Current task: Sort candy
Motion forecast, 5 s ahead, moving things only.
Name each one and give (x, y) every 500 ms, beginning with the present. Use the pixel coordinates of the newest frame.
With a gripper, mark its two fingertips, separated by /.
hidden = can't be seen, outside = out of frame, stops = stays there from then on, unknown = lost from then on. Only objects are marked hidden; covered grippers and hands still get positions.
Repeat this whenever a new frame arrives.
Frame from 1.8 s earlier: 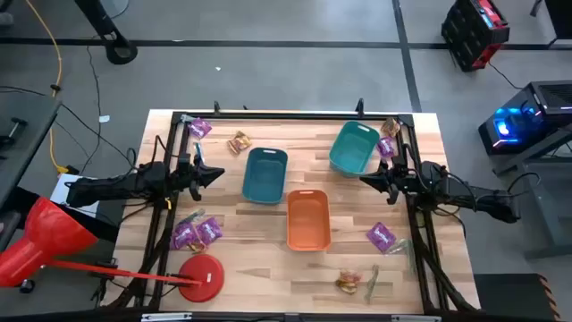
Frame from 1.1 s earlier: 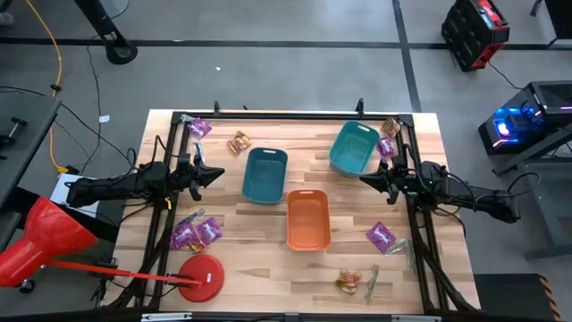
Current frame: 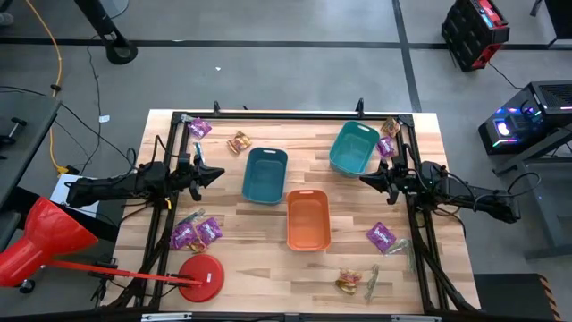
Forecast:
gold-wrapped candy: (239, 142) (239, 142) (239, 142) (239, 142) (239, 142) (239, 142) (245, 136) (256, 170) (263, 188) stops
robot's left gripper: (224, 171)/(224, 171) (208, 142)/(208, 142) (238, 131)/(238, 131) (229, 135)/(237, 136) (224, 141)/(235, 144) (233, 144)/(241, 146) (236, 133)/(237, 133) (255, 173)/(256, 175) (239, 187)/(246, 196) (198, 223)/(207, 232) (187, 233)/(194, 245)
robot's right gripper: (359, 178)/(359, 178) (359, 178)/(359, 178) (359, 178)/(359, 178) (363, 170)/(363, 170) (386, 137)/(386, 137) (388, 135)/(388, 135) (391, 137)/(391, 137) (391, 137)/(391, 137) (377, 132)/(376, 130) (339, 141)/(343, 135) (338, 141)/(341, 134)

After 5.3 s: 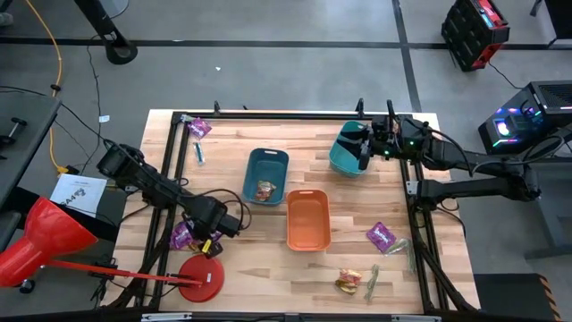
gold-wrapped candy: (196, 244) (216, 221) (259, 183) (265, 175) stops
robot's left gripper: (194, 238)/(200, 249) (200, 232)/(201, 234) (261, 178)/(263, 180) (228, 194)/(234, 203) (202, 226)/(211, 234) (211, 229)/(212, 229) (224, 213)/(224, 213) (216, 221)/(224, 231) (213, 217)/(224, 228) (215, 216)/(221, 221) (231, 204)/(231, 205)

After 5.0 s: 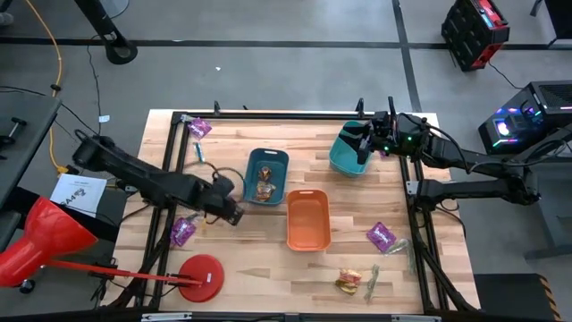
purple candy packet: (182, 232) (182, 232) (182, 232) (182, 232) (181, 233) (189, 231) (228, 217) (270, 213) (298, 224) (309, 228) (309, 228)
robot's left gripper: (231, 204)/(231, 205) (284, 195)/(284, 196) (300, 198)/(300, 205) (232, 213)/(237, 224) (180, 230)/(187, 240) (178, 229)/(184, 236) (217, 227)/(218, 228) (286, 200)/(286, 201) (292, 195)/(292, 205) (205, 216)/(212, 226) (186, 216)/(194, 224)

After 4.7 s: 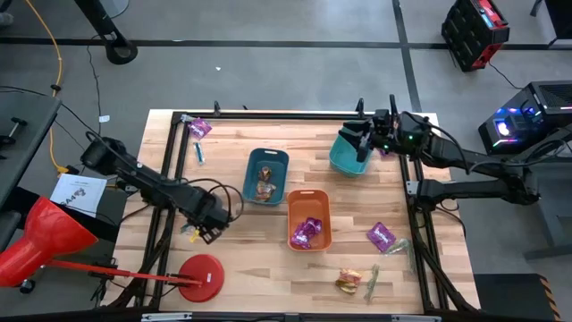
grey candy stick in clear wrapper: (196, 223) (194, 229) hidden (301, 146) (327, 147) (347, 150) (351, 155) (355, 160) stops
robot's left gripper: (195, 219)/(202, 228) (190, 223)/(197, 231) (219, 223)/(219, 223) (274, 159)/(274, 159) (341, 142)/(341, 142) (334, 139)/(338, 146) (242, 123)/(253, 128) (197, 157)/(208, 155) (199, 158)/(205, 156) (241, 116)/(242, 116) (307, 136)/(307, 136)
robot's right gripper: (340, 131)/(344, 125) (338, 132)/(342, 126) (338, 132)/(342, 126) (342, 127)/(345, 121) (361, 108)/(363, 102) (360, 109)/(362, 102) (357, 112)/(360, 105) stops

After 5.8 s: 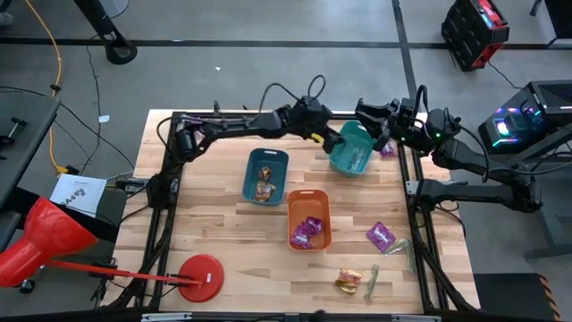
robot's left gripper: (339, 134)/(344, 139) (251, 108)/(261, 111) (204, 129)/(213, 128) (196, 127)/(203, 123) (192, 129)/(198, 123) (196, 131)/(201, 125) (196, 130)/(202, 125) (201, 127)/(202, 127) (207, 115)/(207, 115) (194, 120)/(194, 120) (196, 124)/(196, 124)
robot's right gripper: (357, 113)/(360, 106) (356, 114)/(359, 108) (356, 114)/(359, 108) (356, 114)/(359, 108) (355, 116)/(358, 110) (353, 119)/(356, 114) (351, 127)/(353, 121) (351, 128)/(353, 123) (352, 126)/(354, 120) (357, 114)/(360, 110) (361, 107)/(364, 104)

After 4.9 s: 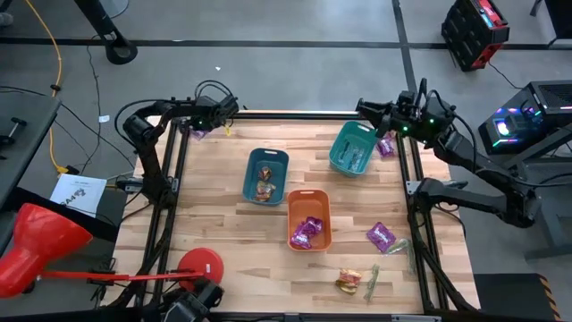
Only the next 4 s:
purple candy packet: (200, 131) (208, 145) (216, 159) (220, 164) (220, 164) (220, 165) (220, 164) (226, 160) (259, 141)
robot's left gripper: (195, 123)/(195, 123) (202, 132)/(202, 132) (222, 153)/(222, 153) (224, 150)/(224, 150) (234, 159)/(235, 160) (220, 157)/(226, 165) (212, 154)/(222, 164) (216, 164)/(219, 167) (248, 128)/(248, 129)
robot's right gripper: (361, 108)/(364, 104) (362, 107)/(366, 104) (364, 105)/(368, 102) (363, 109)/(366, 105) (364, 105)/(366, 104) (365, 101)/(368, 101) (339, 119)/(341, 117) (339, 120)/(340, 117) (363, 114)/(362, 110)

